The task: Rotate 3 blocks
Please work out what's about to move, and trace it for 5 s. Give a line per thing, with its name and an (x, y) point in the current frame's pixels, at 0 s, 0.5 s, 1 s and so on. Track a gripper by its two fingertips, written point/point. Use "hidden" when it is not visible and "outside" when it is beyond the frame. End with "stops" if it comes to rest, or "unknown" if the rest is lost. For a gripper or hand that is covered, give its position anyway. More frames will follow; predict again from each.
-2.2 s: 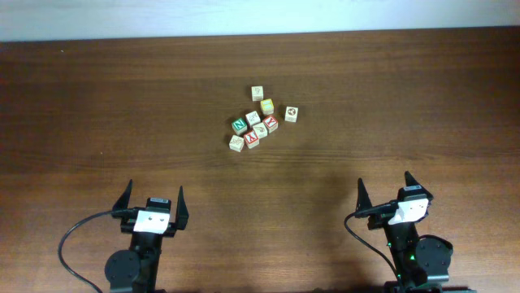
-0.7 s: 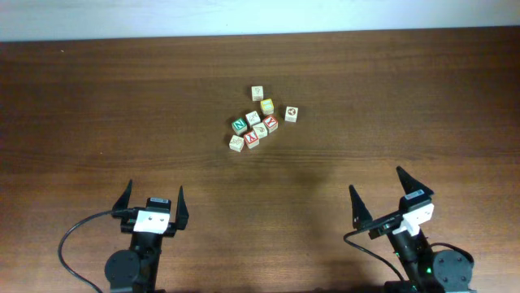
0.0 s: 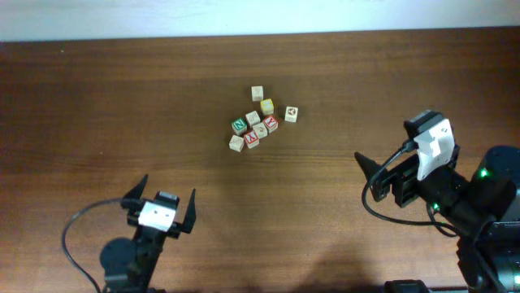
wooden block with soccer ball and yellow faces: (292, 114) (292, 114) (292, 114) hidden (314, 129) (313, 154) (311, 177) (311, 177) (312, 178) (317, 180) (319, 181)
wooden block with red Y: (271, 124) (271, 124) (271, 124) (271, 124) (271, 124) (271, 124) (271, 124) hidden (289, 151) (291, 167) (292, 174)
wooden block with blue 2 face: (260, 130) (260, 130) (260, 130) (260, 130) (260, 130) (260, 130) (261, 132) (264, 142) (265, 143) (265, 143) (268, 145)
robot's left gripper: (149, 177)/(191, 190) (150, 74)/(189, 88) (133, 93)/(174, 93) stops
robot's right gripper: (359, 162)/(402, 132) (314, 89)/(351, 81) (279, 102)/(300, 106) (283, 109)/(296, 111) (305, 111)/(314, 112) (302, 173)/(321, 174) (266, 115)/(286, 113) (267, 127)/(276, 126) (285, 169)/(293, 169) (259, 126)/(284, 128) (255, 131)/(275, 134)

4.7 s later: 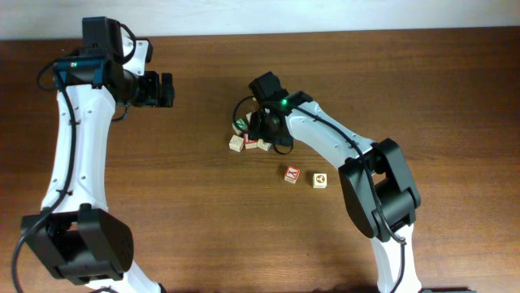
wooden block with soccer ball and yellow faces: (319, 181) (319, 181) (319, 181) (319, 181) (319, 181) (297, 172) (288, 174) stops
wooden block with red Y: (292, 174) (292, 174) (292, 174) (296, 175) (297, 176) (286, 173) (277, 176) (273, 177) (273, 177) (273, 177) hidden
wooden block with blue 2 face: (265, 143) (271, 146) (280, 158) (276, 171) (275, 175) (274, 175) (265, 177) (261, 178) (261, 178) (262, 184) hidden
robot's left gripper: (133, 95)/(174, 94) (133, 95)/(174, 94) (133, 96)/(174, 94) (133, 95)/(174, 94) (133, 95)/(174, 94) (133, 95)/(174, 94) (133, 95)/(174, 94) (192, 102)/(192, 102) (252, 172)/(252, 172) (247, 167)/(247, 167) (264, 196)/(264, 196)
robot's right gripper: (253, 132)/(274, 136) (260, 134)/(279, 138) (276, 154)/(282, 154) (266, 175)/(281, 174) (321, 151)/(340, 153) (304, 170)/(318, 173) (295, 162)/(314, 163) (304, 167)/(304, 167) (304, 165)/(304, 165) (308, 170)/(308, 170) (309, 170)/(310, 170)

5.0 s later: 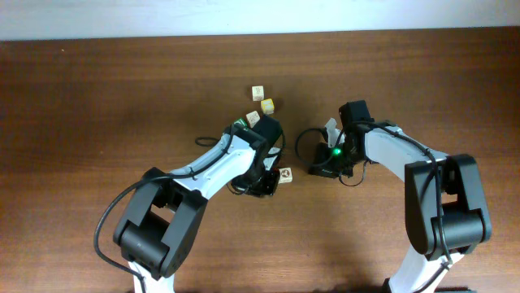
wooden block with soccer ball and yellow faces: (284, 175) (284, 175) (285, 175) (289, 175) (298, 175) (307, 176) (302, 180) (288, 186) (288, 189) (287, 177) (282, 169)
robot's left gripper: (264, 196)/(264, 196) (239, 163)/(239, 163) (251, 177)/(251, 177) (255, 178)/(255, 178) stops
robot's right gripper: (309, 170)/(310, 170) (309, 167)/(309, 168) (308, 166)/(309, 166) (308, 166)/(308, 166) (291, 173)/(291, 173) (283, 171)/(283, 171) (311, 174)/(311, 174) (280, 172)/(281, 172) (298, 197)/(303, 197) (291, 187)/(296, 187) (286, 155)/(291, 155)

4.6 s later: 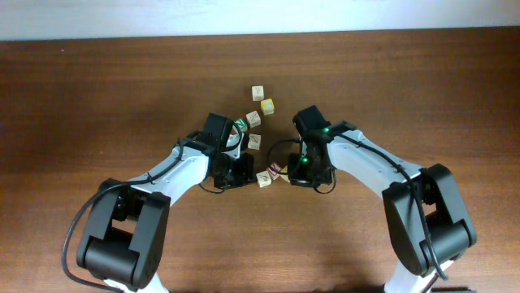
wooden block with soccer ball and yellow faces: (287, 173) (280, 168) (274, 162) hidden hidden (273, 163) (271, 170) (268, 174) (265, 172) (262, 171) (257, 172)
wooden block with red Y: (274, 171) (268, 169) (262, 167) hidden hidden (262, 168) (259, 170) (256, 171) (253, 171) (250, 172) (246, 172)
wooden block with blue 2 face: (264, 179) (264, 179) (264, 179) (266, 181) (276, 179) (289, 152) (291, 166) (289, 173) (283, 170) (276, 169) (269, 170)
robot's left gripper: (256, 179)/(256, 179) (256, 179)/(256, 179) (244, 162)/(244, 162) (174, 133)/(174, 133) (173, 135)/(173, 135) (173, 136)/(173, 136) (187, 137)/(187, 137) (185, 139)/(185, 139) (185, 139)/(185, 139) (212, 147)/(212, 147) (227, 161)/(227, 161)
robot's right gripper: (293, 182)/(297, 182) (283, 152)/(288, 152) (278, 169)/(283, 168) (258, 177)/(277, 171) (265, 175)/(274, 172) (280, 147)/(289, 145) (279, 165)/(288, 165) (280, 173)/(289, 173) (271, 166)/(284, 165) (291, 160)/(298, 160) (274, 174)/(281, 173)

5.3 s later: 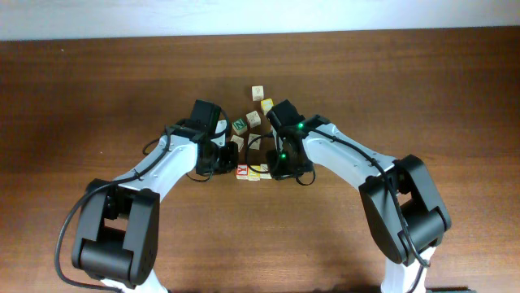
wooden block with soccer ball and yellow faces: (253, 173) (253, 172) (255, 175) (256, 178) (254, 181) hidden (261, 176) (266, 177) (264, 177) (259, 175) (251, 175)
wooden block with red Y: (242, 172) (242, 172) (243, 173) (245, 174) (245, 175) (247, 176) (249, 176) (253, 177) (252, 176) (248, 175) (240, 177)
wooden block with blue 2 face: (266, 171) (265, 169) (267, 171) (269, 174) (267, 177) hidden (274, 174) (278, 175) (276, 176) (272, 174) (263, 173)
robot's left gripper: (234, 165)/(234, 165) (237, 168)/(237, 168) (239, 169)/(239, 169) (239, 169)/(239, 169) (239, 172)/(239, 172) (240, 174)/(240, 174) (242, 173)/(242, 173) (247, 175)/(247, 175) (246, 175)/(246, 175) (243, 174)/(243, 174) (236, 175)/(236, 175)
robot's right gripper: (274, 174)/(280, 173) (275, 175)/(275, 175) (300, 161)/(300, 161) (274, 172)/(275, 172) (277, 191)/(277, 191) (260, 186)/(260, 186) (284, 160)/(285, 160) (293, 167)/(293, 167) (283, 174)/(283, 174) (279, 172)/(279, 172) (270, 171)/(270, 171)

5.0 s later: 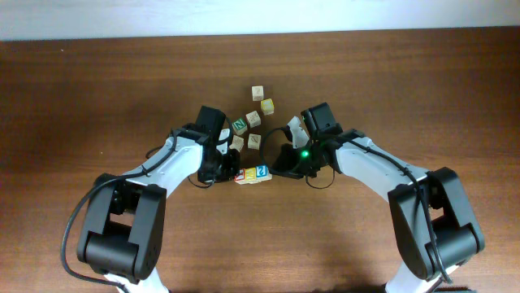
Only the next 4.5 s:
wooden block with blue 2 face: (263, 173) (253, 171) (246, 178) (246, 174) stops
robot's left gripper: (236, 175)/(236, 175) (232, 175)/(232, 175) (240, 176)/(240, 176) (222, 162)/(222, 162) (199, 132)/(199, 132) (142, 101)/(188, 102) (142, 102)/(188, 103) (142, 102)/(188, 103) (137, 108)/(184, 113) (143, 178)/(187, 188)
robot's right gripper: (270, 171)/(270, 171) (258, 169)/(258, 169) (245, 174)/(245, 174) (246, 167)/(247, 167) (279, 148)/(280, 148) (387, 194)/(433, 189) (362, 184)/(407, 172) (369, 179)/(412, 175) stops

